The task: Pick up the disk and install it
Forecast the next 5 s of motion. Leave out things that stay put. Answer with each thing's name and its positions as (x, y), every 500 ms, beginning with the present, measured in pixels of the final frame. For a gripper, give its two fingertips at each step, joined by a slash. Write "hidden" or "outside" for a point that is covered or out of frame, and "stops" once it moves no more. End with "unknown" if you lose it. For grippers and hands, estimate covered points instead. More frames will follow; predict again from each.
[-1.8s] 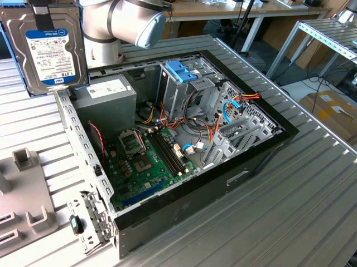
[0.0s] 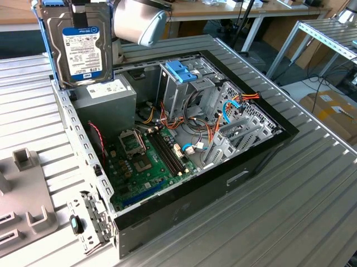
hard disk in blue caddy: (77, 45) (86, 43) (95, 42) (103, 42) (112, 40) (122, 39) (129, 39) (133, 38) (137, 38) (140, 37) (144, 37)
gripper: (79, 22)/(84, 29) (89, 22)/(94, 28) (97, 21)/(101, 27) (105, 20)/(110, 26) (112, 20)/(118, 26) (123, 19)/(128, 25) (131, 18)/(137, 24) (135, 18)/(141, 24) (139, 18)/(145, 23) (143, 17)/(149, 23) (144, 17)/(150, 22)

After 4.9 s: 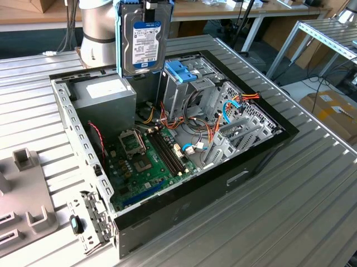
hard disk in blue caddy: (143, 37) (145, 37) (146, 36) (148, 36) (149, 36) (151, 36) (154, 36) (155, 35) (157, 35) (159, 35) (161, 35)
gripper: (144, 17)/(150, 23) (144, 17)/(150, 22) (144, 17)/(150, 22) (146, 17)/(152, 22) (150, 16)/(156, 22) (152, 16)/(158, 21) (154, 16)/(161, 21) (156, 15)/(162, 21) (158, 15)/(164, 20) (159, 15)/(166, 20) (161, 15)/(167, 20)

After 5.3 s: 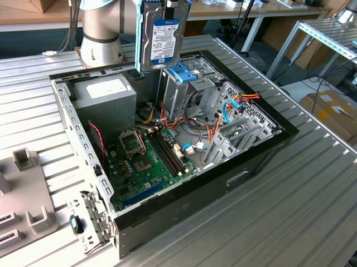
hard disk in blue caddy: (162, 34) (167, 34) (172, 33) (177, 33) (182, 32) (186, 32) (191, 31) (195, 31) (196, 31) stops
gripper: (162, 15)/(169, 20) (167, 14)/(174, 19) (173, 14)/(180, 19) (178, 13)/(184, 18) (184, 13)/(190, 18) (188, 12)/(195, 17) (194, 12)/(201, 17) (198, 12)/(204, 16) (198, 12)/(205, 16) (199, 12)/(206, 17) (201, 14)/(207, 18)

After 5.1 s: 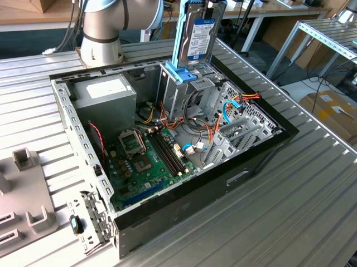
hard disk in blue caddy: (198, 33) (198, 33) (199, 34) (199, 33) (200, 34) (201, 35) (203, 36) (204, 38) (206, 39) (208, 42) (211, 45)
gripper: (201, 14)/(208, 18) (201, 14)/(208, 19) (202, 14)/(208, 19) (202, 14)/(208, 19) (202, 14)/(209, 18) (202, 14)/(209, 19) (204, 16)/(211, 20) (206, 17)/(213, 22) (209, 19)/(216, 24) (212, 21)/(219, 26) (215, 24)/(222, 29)

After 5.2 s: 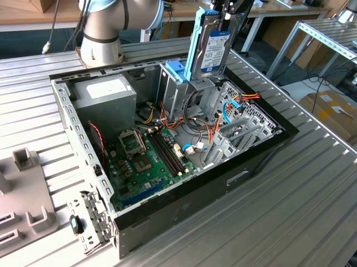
hard disk in blue caddy: (212, 46) (215, 48) (218, 51) (222, 55) (225, 57) (228, 60) (232, 64) (235, 67) (238, 70) (241, 73) (242, 74)
gripper: (216, 25)/(224, 30) (219, 27)/(226, 32) (222, 30)/(230, 35) (226, 32)/(234, 38) (229, 35)/(238, 41) (234, 38)/(242, 44) (238, 41)/(246, 47) (241, 44)/(250, 50) (244, 47)/(253, 53) (248, 50)/(258, 56) (249, 50)/(258, 57)

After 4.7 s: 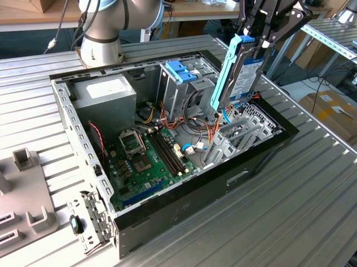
hard disk in blue caddy: (242, 74) (242, 74) (244, 71) (245, 69) (250, 73) (253, 77) (255, 79) (255, 79) (256, 80) (257, 83) (256, 84)
gripper: (249, 50)/(258, 57) (249, 50)/(258, 57) (250, 48)/(259, 55) (252, 46)/(261, 52) (255, 49)/(265, 55) (262, 53)/(272, 60) (263, 55)/(274, 62) (264, 55)/(274, 62) (263, 55)/(274, 62) (264, 58)/(275, 65) (264, 60)/(274, 67)

